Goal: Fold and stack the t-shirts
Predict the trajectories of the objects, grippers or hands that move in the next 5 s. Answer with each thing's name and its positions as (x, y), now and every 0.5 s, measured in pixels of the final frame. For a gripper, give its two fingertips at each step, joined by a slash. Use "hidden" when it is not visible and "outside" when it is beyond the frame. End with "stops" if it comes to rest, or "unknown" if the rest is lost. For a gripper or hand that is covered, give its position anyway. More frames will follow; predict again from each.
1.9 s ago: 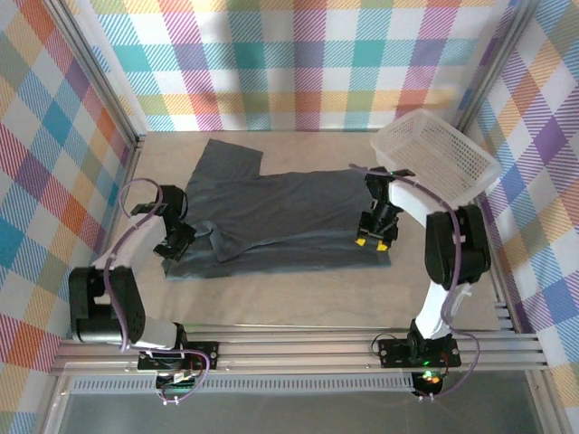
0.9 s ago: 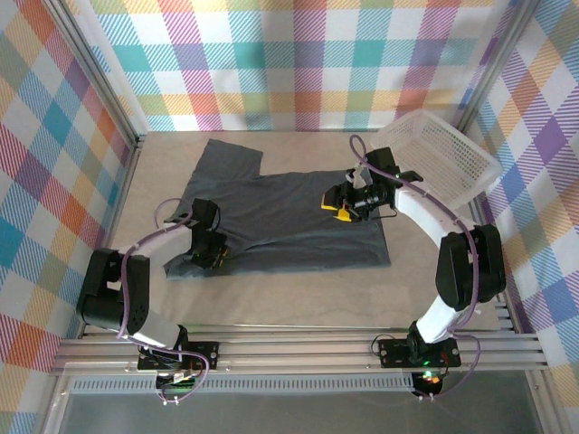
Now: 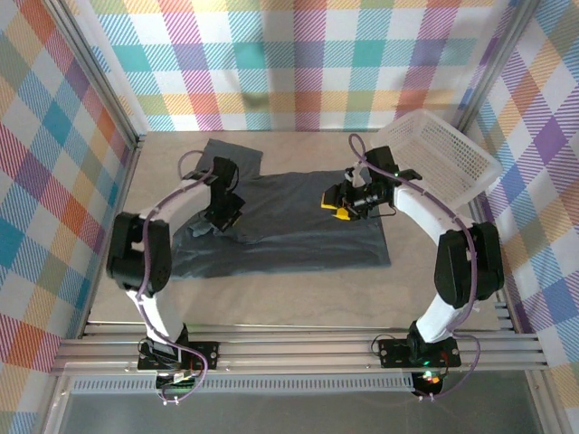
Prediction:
dark grey t-shirt: (270, 216) (270, 216) (270, 216) (270, 216) (270, 216) (270, 216) (270, 216) (270, 216) (269, 216) (266, 220) (259, 227)
robot's left gripper: (235, 221)/(235, 221) (247, 211)/(247, 210) (252, 210)/(252, 210) (258, 211)/(258, 211) (224, 215)/(241, 207) (206, 239)/(215, 225) (205, 218)/(208, 213) (198, 205)/(204, 194) (199, 218)/(204, 210) (202, 254)/(207, 248) (182, 268)/(187, 261)
robot's right gripper: (323, 205)/(332, 212) (323, 205)/(332, 212) (322, 207)/(331, 214) (322, 207)/(332, 214) (321, 206)/(330, 213) (307, 198)/(315, 205) (307, 198)/(315, 206) (307, 199)/(315, 207) (327, 214)/(332, 218) (351, 246)/(356, 248) (337, 263)/(344, 265)

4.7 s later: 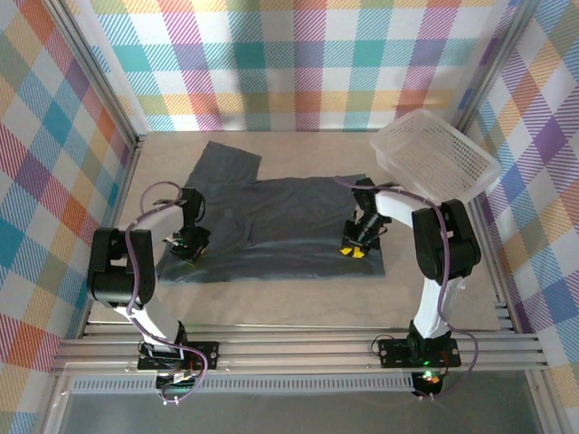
dark grey t-shirt: (265, 222) (253, 232) (251, 232) (247, 232) (237, 231) stops
robot's left gripper: (194, 260)/(199, 254) (178, 270)/(183, 261) (175, 200)/(182, 188) (185, 219)/(191, 209) (169, 223)/(175, 212) (172, 176)/(180, 164) (179, 161)/(188, 151) (178, 149)/(188, 139) (182, 156)/(190, 146) (186, 163)/(188, 161) (190, 164)/(190, 164)
robot's right gripper: (346, 253)/(352, 255) (332, 264)/(342, 267) (332, 196)/(345, 200) (328, 200)/(341, 203) (330, 193)/(343, 196) (331, 179)/(342, 181) (337, 184)/(341, 185) (335, 185)/(335, 185) (333, 186)/(333, 186) (332, 186)/(332, 186) (330, 183)/(330, 183)

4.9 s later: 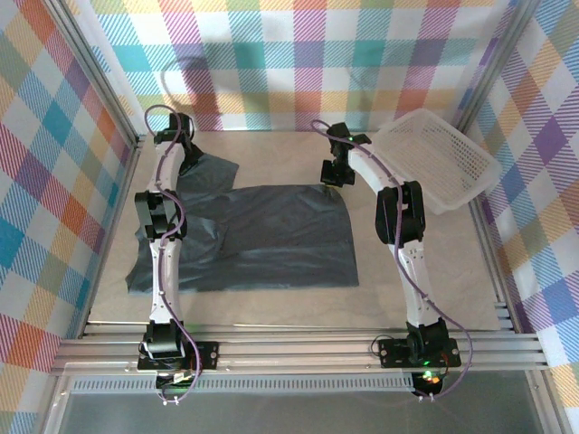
dark grey t-shirt: (236, 231) (236, 230) (242, 236) (243, 244) (243, 248) (243, 251) (243, 253) stops
robot's left gripper: (190, 165)/(190, 164) (181, 152)/(182, 152) (172, 189)/(172, 188) (147, 218)/(147, 218) (135, 225)/(136, 224) (131, 239)/(131, 239) (136, 257)/(136, 257) (134, 259)/(135, 258) (134, 259)/(134, 258) (139, 266)/(141, 263) (157, 238)/(162, 230)
robot's right gripper: (330, 184)/(330, 184) (328, 174)/(328, 174) (337, 188)/(337, 188) (345, 197)/(345, 197) (345, 202)/(345, 202) (348, 223)/(349, 223) (346, 228)/(353, 228) (342, 223)/(353, 224) (346, 241)/(346, 241) (345, 240)/(351, 241) (331, 227)/(338, 229)

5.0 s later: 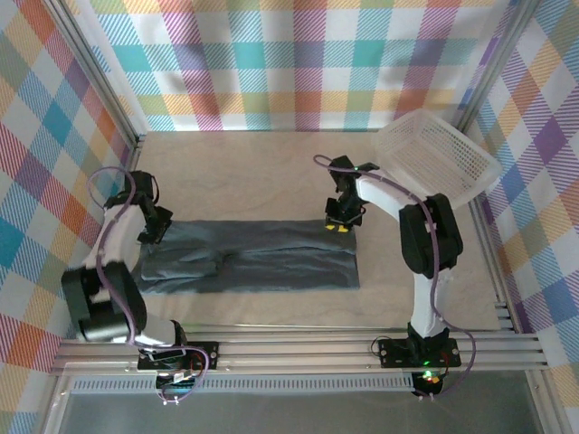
dark grey t-shirt: (246, 256) (270, 248) (281, 236) (281, 236) (281, 236) (287, 230) (298, 218) (303, 215) stops
robot's left gripper: (158, 237)/(163, 230) (195, 226)/(198, 221) (202, 215)/(208, 207) (195, 239)/(203, 231) (222, 251)/(226, 243) (231, 226)/(234, 220) (285, 165)/(289, 159) (286, 159)/(294, 148) (266, 246)/(277, 239) (275, 299)/(286, 294) (280, 297)/(280, 296)
robot's right gripper: (331, 227)/(338, 229) (359, 222)/(365, 224) (367, 208)/(373, 211) (339, 202)/(349, 204) (366, 212)/(376, 214) (367, 233)/(376, 235) (332, 283)/(342, 286) (319, 271)/(331, 277) (350, 272)/(364, 279) (346, 288)/(358, 294) (345, 287)/(345, 287)

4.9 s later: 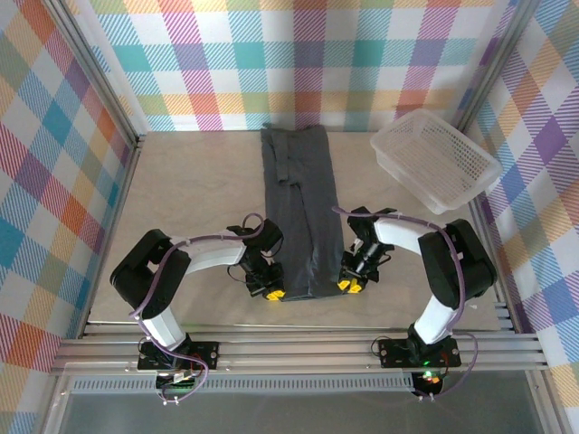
dark grey t-shirt: (303, 215) (301, 222) (301, 221) (300, 215) (300, 197) (300, 195) (300, 195) (298, 189) (296, 191) (293, 224) (294, 220)
robot's left gripper: (279, 297)/(281, 296) (274, 307)/(275, 306) (274, 307)/(274, 307) (274, 278)/(274, 278) (275, 212)/(276, 211) (259, 219)/(271, 206) (263, 256)/(273, 242) (275, 241)/(276, 240) (274, 227)/(274, 227) (261, 283)/(261, 282) (257, 231)/(257, 230)
robot's right gripper: (343, 288)/(348, 290) (347, 300)/(347, 300) (342, 300)/(342, 300) (340, 278)/(340, 278) (335, 208)/(335, 208) (333, 200)/(346, 208) (333, 240)/(346, 249) (334, 244)/(335, 244) (334, 221)/(334, 221) (339, 281)/(339, 281) (330, 223)/(330, 223)

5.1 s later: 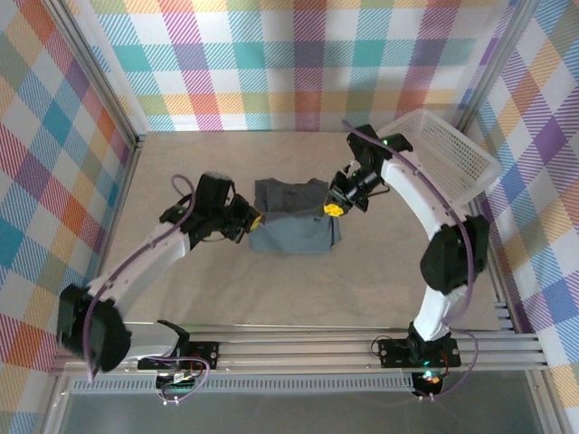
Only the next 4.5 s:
dark grey t-shirt: (294, 217) (292, 211) (291, 209) (279, 199) (216, 176) (177, 164) stops
robot's left gripper: (258, 218)/(258, 218) (257, 185)/(265, 172) (296, 244)/(304, 226) (310, 223)/(310, 222) (222, 188)/(222, 187) (190, 178)/(191, 178) (184, 187)/(199, 167) (164, 180)/(187, 154) (155, 252)/(188, 240) (168, 223)/(197, 214)
robot's right gripper: (329, 211)/(329, 211) (323, 171)/(334, 181) (336, 195)/(349, 208) (339, 204)/(351, 217) (348, 203)/(360, 216) (343, 198)/(355, 212) (340, 183)/(354, 202) (359, 155)/(380, 175) (392, 229)/(425, 234) (396, 216)/(427, 221)

